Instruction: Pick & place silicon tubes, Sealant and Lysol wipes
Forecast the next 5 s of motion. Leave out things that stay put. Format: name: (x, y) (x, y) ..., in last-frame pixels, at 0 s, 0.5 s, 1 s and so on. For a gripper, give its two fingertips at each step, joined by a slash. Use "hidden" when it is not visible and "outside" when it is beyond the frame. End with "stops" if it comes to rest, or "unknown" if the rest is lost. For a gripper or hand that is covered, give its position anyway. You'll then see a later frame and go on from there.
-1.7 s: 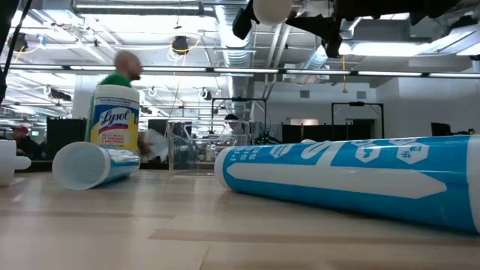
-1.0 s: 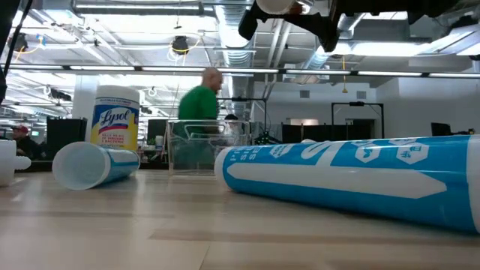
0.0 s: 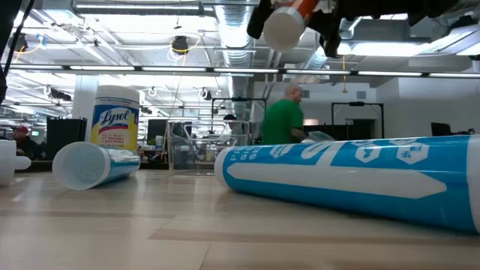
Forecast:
orange and white sealant tube: (293, 18) (300, 36) (313, 75) (309, 108) (309, 126) (310, 131) (311, 133) (313, 138) (317, 150) (320, 157) (321, 157)
robot's left gripper: (310, 14)/outside (290, 19)/outside (230, 66)/(252, 53) (218, 80)/(244, 72) (218, 79)/(243, 70) (218, 79)/(244, 68) (218, 77)/(245, 66) (218, 76)/(245, 65) (218, 76)/(245, 65) (206, 76)/(233, 67) (134, 82)/(167, 82)
robot's right gripper: outside/(286, 15) (289, 7)/(288, 29) (303, 73)/(310, 85) (295, 103)/(304, 109) (296, 130)/(307, 135) (296, 132)/(310, 138) (297, 133)/(311, 138) (304, 137)/(318, 141) (304, 134)/(318, 138) (313, 100)/(323, 105) (341, 50)/(349, 62)

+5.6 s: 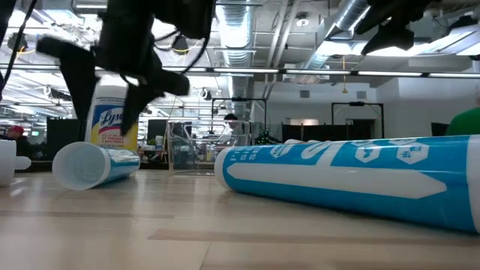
blue and white silicone tube: (97, 165) (99, 165) (101, 164) (146, 117) (190, 69) (201, 97) (202, 143) (216, 158) (222, 161) stops
robot's left gripper: (83, 123)/(120, 136) (81, 192)/(126, 195) (90, 185)/(122, 186) (117, 119)/(147, 110) (191, 70)/(208, 60) (206, 121)/(221, 115) (204, 155)/(220, 151) (204, 152)/(231, 145) (172, 79)/(197, 74) (24, 56)/(44, 59) outside
robot's right gripper: (357, 36)/(361, 54) (357, 25)/(359, 47) (352, 20)/(354, 42) stops

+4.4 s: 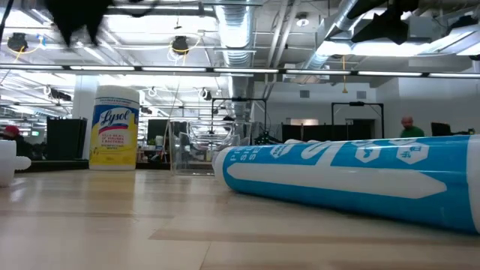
blue and white silicone tube: (226, 161) (226, 161) (226, 161) (226, 161) (226, 161) (226, 161) (226, 161) (228, 161) (235, 162) stops
blue and white silicone tube: (6, 163) (5, 162) (3, 162) (79, 133) (173, 98) (212, 92) (210, 111) (208, 134) (211, 157) (211, 162) (211, 162)
robot's left gripper: (65, 52)/(87, 51) outside outside outside/(5, 185) (185, 113)/(209, 103) (210, 96)/(226, 90) (199, 102)/(213, 97) (204, 134)/(220, 131) (204, 151)/(225, 147) (206, 84)/(226, 74) (170, 31)/(192, 17)
robot's right gripper: (348, 20)/(352, 42) (349, 20)/(352, 41) (348, 19)/(352, 41) (345, 14)/(348, 37) (345, 14)/(348, 37) (345, 14)/(348, 36) (345, 14)/(348, 37) (345, 14)/(348, 37) (345, 14)/(348, 36) outside outside/(312, 18)

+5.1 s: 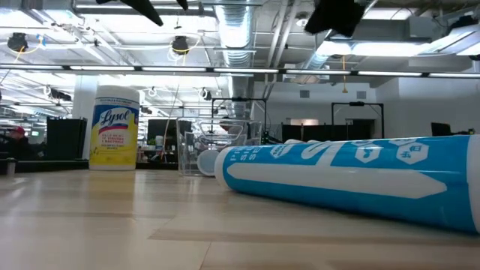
blue and white silicone tube: (354, 178) (354, 178) (351, 177) (343, 166) (295, 82) (269, 22) (274, 29) (266, 31) (256, 40) (229, 87) (209, 108)
robot's left gripper: (165, 27)/(188, 12) (149, 29)/(171, 12) (146, 28)/(168, 10) (145, 29)/(167, 11) (150, 26)/(172, 7) (189, 25)/(210, 4) (235, 23)/outside (248, 37)/(258, 13) (253, 47)/(260, 31) (220, 90)/(232, 79) (206, 109)/(219, 101)
robot's right gripper: outside/(309, 31) (355, 117)/(359, 137) (358, 153)/(363, 169) (375, 222)/(381, 220) (298, 102)/(310, 119) (267, 27)/(276, 47) (275, 36)/(282, 49) (259, 27)/(266, 43) (248, 36)/(255, 52) (257, 53)/(267, 69) (268, 62)/(278, 74)

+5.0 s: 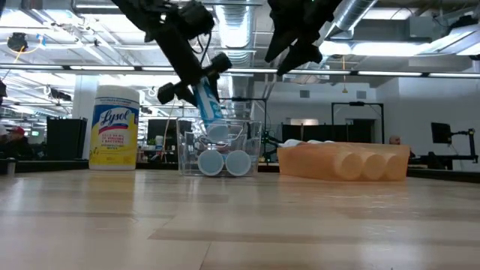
blue and white silicone tube: (236, 162) (236, 162) (238, 162) (243, 162) stops
blue and white silicone tube: (211, 162) (211, 162) (213, 162) (219, 162) (223, 163) stops
blue and white silicone tube: (209, 108) (209, 114) (205, 125) (202, 139) (201, 148) stops
robot's left gripper: (206, 109)/(219, 101) (207, 117)/(221, 113) (201, 134)/(216, 131) (196, 153)/(212, 150) (204, 139)/(224, 135) (191, 68)/(211, 66) (183, 59)/(201, 51) (162, 65)/(174, 49) (139, 43)/(143, 24) (126, 74)/(129, 56) (121, 69)/(123, 51)
robot's right gripper: (268, 62)/(278, 74) (275, 58)/(281, 62) (299, 38)/(300, 45) (314, 41)/(316, 49) (314, 41)/(316, 49) (324, 33)/(328, 40) (371, 18)/(366, 34) (397, 7)/(388, 32) outside outside outside/(394, 3)

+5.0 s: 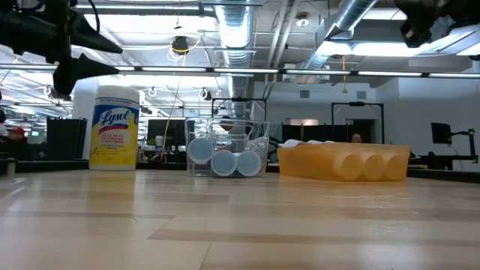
robot's left gripper: (121, 69)/(123, 51) (117, 83)/(122, 68) (121, 83)/(124, 66) (117, 89)/(119, 73) (114, 96)/(118, 82) (115, 93)/(119, 80) (117, 89)/(120, 73) stops
robot's right gripper: outside/(394, 3) (392, 32)/(374, 58) (402, 10)/(378, 37) (407, 18)/(383, 44) (397, 33)/(377, 56) (388, 57)/(371, 76) stops

